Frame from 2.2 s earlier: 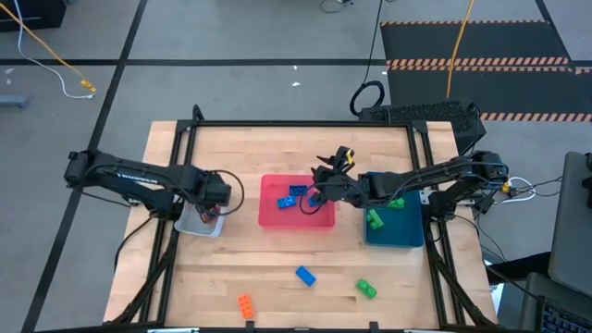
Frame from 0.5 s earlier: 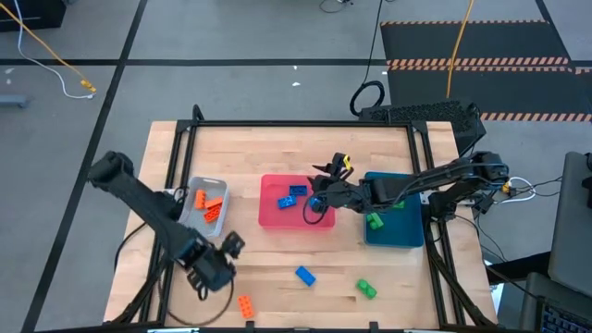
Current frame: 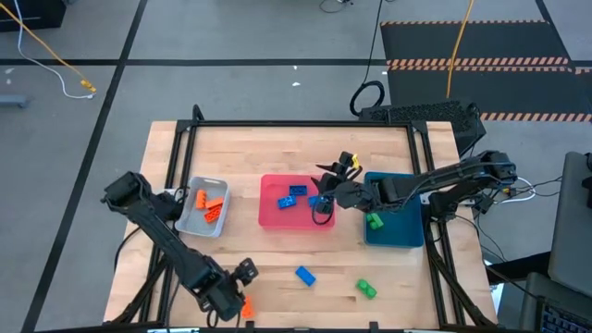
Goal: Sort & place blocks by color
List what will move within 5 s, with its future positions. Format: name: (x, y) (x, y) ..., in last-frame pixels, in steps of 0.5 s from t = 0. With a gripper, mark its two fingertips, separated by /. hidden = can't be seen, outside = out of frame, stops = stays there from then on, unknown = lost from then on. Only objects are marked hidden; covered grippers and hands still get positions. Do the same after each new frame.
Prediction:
robot's left gripper: (248, 282)/(232, 293) (250, 296)/(234, 307) (251, 299)/(235, 310) (250, 299)/(237, 308) (245, 293)/(238, 299) (249, 269)/(244, 278) (235, 225)/(233, 235) (221, 193)/(222, 202) (216, 179)/(219, 188) (210, 174)/(214, 183) (203, 167)/(209, 175)
robot's right gripper: (311, 177)/(316, 166) (314, 207)/(318, 195) (313, 230)/(317, 217) (313, 236)/(316, 222) stops

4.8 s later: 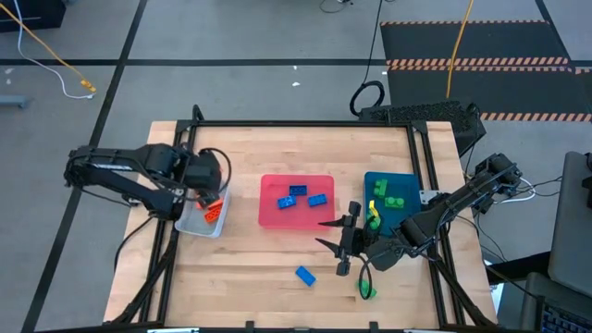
robot's left gripper: (206, 170)/(211, 178) (194, 168)/(201, 175) (185, 182)/(191, 192) (196, 182)/(205, 195) (229, 195)/(231, 207) (226, 200)/(226, 209) (223, 191)/(226, 199) (231, 183)/(234, 192) (269, 186)/(271, 196) (257, 170)/(258, 181) (251, 171)/(252, 182)
robot's right gripper: (316, 237)/(319, 223) (316, 237)/(319, 223) (316, 237)/(319, 223) (316, 236)/(319, 223) (316, 235)/(318, 222) (316, 235)/(318, 222) (316, 236)/(318, 222) (316, 236)/(318, 222) (317, 241)/(319, 228) (310, 235)/(312, 222) (303, 208)/(307, 197)

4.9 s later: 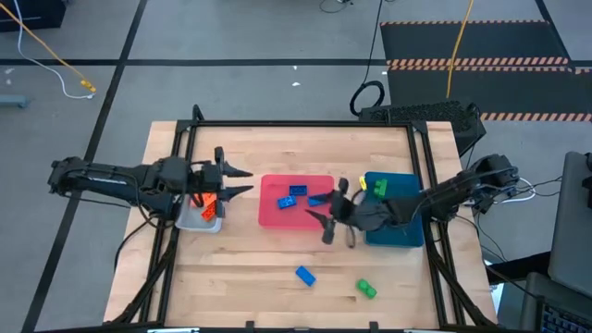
robot's left gripper: (253, 174)/(254, 185) (228, 162)/(229, 173) (221, 165)/(221, 176) (216, 162)/(217, 174) (215, 161)/(216, 173) (212, 157)/(213, 169) (213, 158)/(214, 170) (217, 159)/(217, 171) (218, 158)/(219, 170) (225, 159)/(226, 171) (227, 159)/(227, 171)
robot's right gripper: (304, 210)/(308, 198) (297, 227)/(299, 214) (289, 268)/(294, 252) (296, 283)/(303, 270) (303, 276)/(313, 264) (306, 279)/(316, 267) (304, 280)/(313, 268) (325, 268)/(332, 258) (327, 271)/(335, 261) (328, 271)/(336, 262) (322, 273)/(330, 264)

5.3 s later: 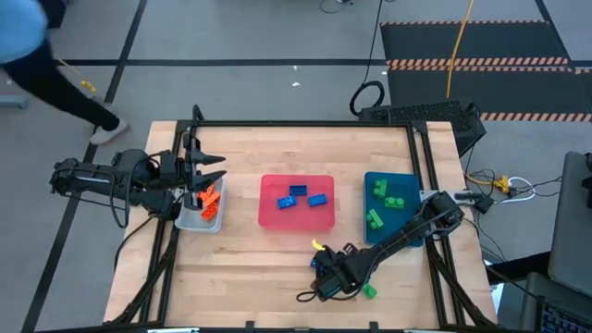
blue block: (319, 266) (319, 266) (313, 260) (307, 253) (303, 239) (299, 218) (298, 213) (299, 218) stops
robot's right gripper: (324, 270)/(332, 262) (325, 268)/(331, 262) (319, 266)/(325, 259) (312, 258)/(318, 251) (309, 248)/(315, 241) (304, 219)/(309, 212) (302, 217)/(310, 207) (311, 227)/(318, 216) (280, 234)/(283, 221) (279, 232)/(281, 219) (302, 257)/(306, 246)

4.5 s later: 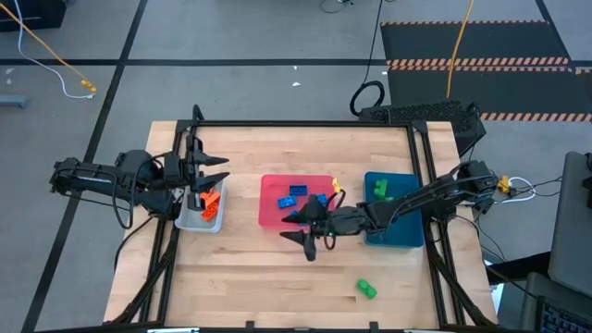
robot's left gripper: (229, 160)/(230, 172) (235, 164)/(235, 176) (244, 171)/(245, 182) (244, 170)/(244, 182) (244, 171)/(244, 182) (244, 172)/(245, 183) (245, 161)/(246, 171) (268, 166)/(270, 175) (277, 178)/(278, 187) stops
robot's right gripper: (279, 232)/(281, 219) (302, 257)/(306, 246) (358, 291)/(366, 283) (365, 291)/(374, 284) (376, 282)/(385, 273) (370, 282)/(376, 271) (369, 290)/(372, 277) (371, 293)/(372, 280) (363, 287)/(366, 274) (368, 277)/(371, 265) (374, 275)/(377, 263)

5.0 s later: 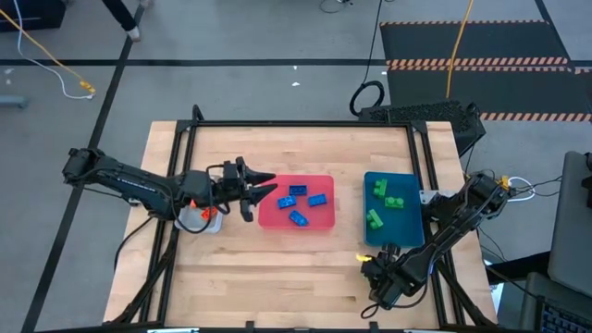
green block: hidden hidden hidden hidden hidden hidden hidden hidden (388, 287) (375, 285) hidden
robot's right gripper: (374, 275)/(377, 263) (372, 271)/(373, 267) (372, 270)/(372, 270) (366, 272)/(366, 272) (385, 280)/(385, 274) (406, 296)/(392, 281) (404, 281)/(389, 273) (398, 281)/(383, 273) (391, 283)/(385, 279) (377, 282)/(374, 279) (398, 227)/(397, 222)

